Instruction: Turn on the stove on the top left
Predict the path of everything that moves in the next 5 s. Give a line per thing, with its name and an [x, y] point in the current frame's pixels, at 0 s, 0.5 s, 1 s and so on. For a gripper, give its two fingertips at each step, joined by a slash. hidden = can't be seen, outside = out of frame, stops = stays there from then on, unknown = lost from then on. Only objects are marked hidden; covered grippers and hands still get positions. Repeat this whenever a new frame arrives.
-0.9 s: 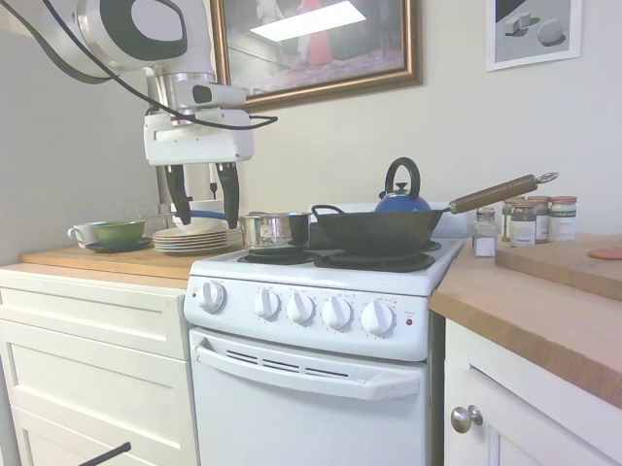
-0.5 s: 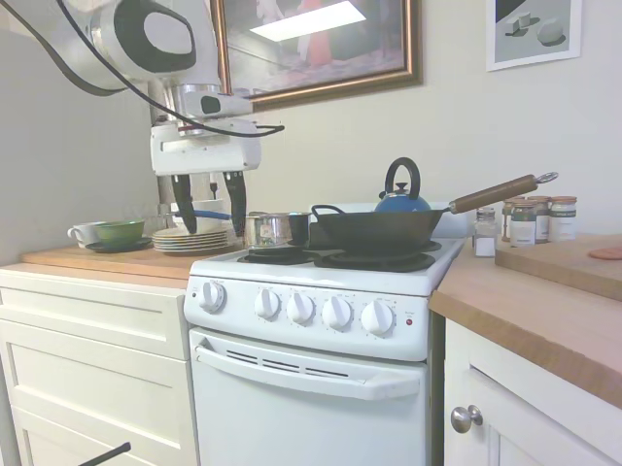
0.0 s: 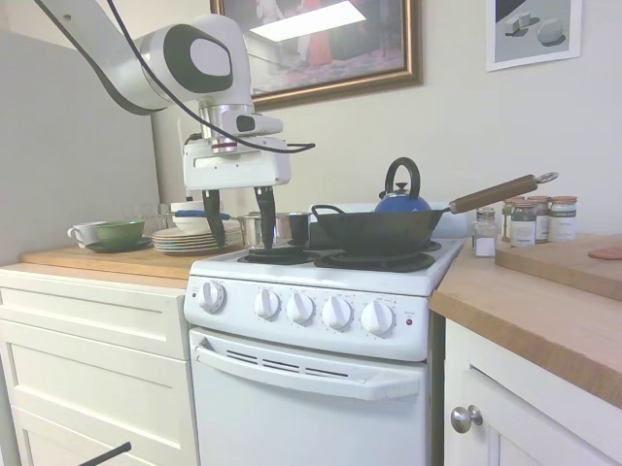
gripper: [268, 245]/[230, 243] [288, 262]/[253, 260] [295, 278]/[277, 278] [292, 282]/[290, 282] [292, 287]/[292, 287] [291, 291]/[291, 291] [293, 298]/[293, 298] [298, 298]/[298, 298] [302, 298]/[302, 298] [301, 297]/[301, 297] [297, 296]/[297, 296]

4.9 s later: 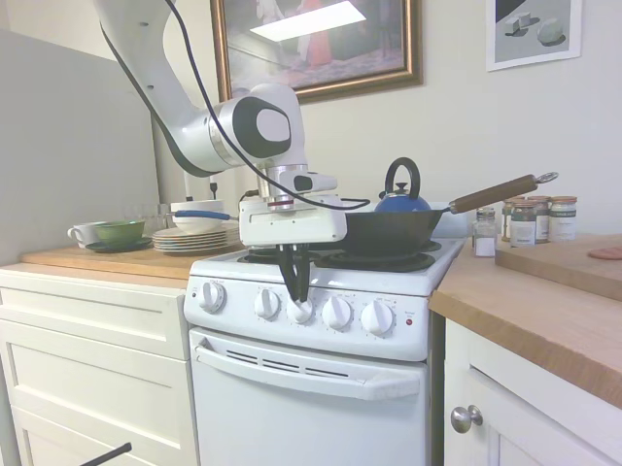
gripper: [298, 296]/[298, 296] [292, 296]/[292, 296] [290, 297]/[290, 297] [290, 303]/[290, 303] [291, 307]/[291, 307] [290, 307]/[290, 307] [265, 265]/[265, 265] [251, 255]/[251, 255] [256, 254]/[244, 252] [266, 255]/[238, 252] unknown

